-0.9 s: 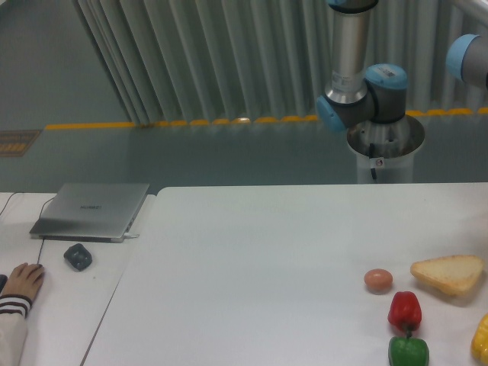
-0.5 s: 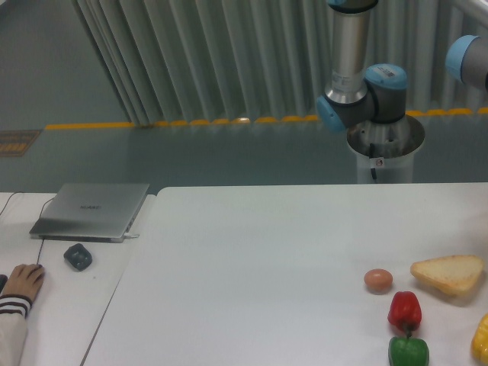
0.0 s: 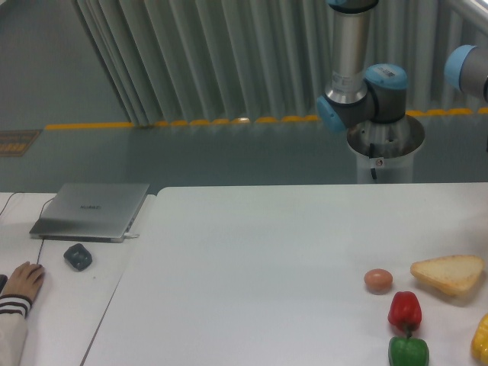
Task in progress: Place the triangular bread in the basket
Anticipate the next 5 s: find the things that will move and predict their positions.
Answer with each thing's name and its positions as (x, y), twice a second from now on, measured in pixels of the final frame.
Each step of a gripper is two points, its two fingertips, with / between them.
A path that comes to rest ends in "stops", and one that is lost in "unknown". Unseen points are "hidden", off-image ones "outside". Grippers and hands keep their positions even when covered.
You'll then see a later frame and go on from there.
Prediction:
gripper: outside outside (478, 256)/(445, 229) (470, 260)/(441, 231) (473, 269)/(444, 240) (486, 278)/(456, 247) (486, 286)/(454, 256) (476, 276)/(468, 268) (476, 261)/(474, 260) outside outside

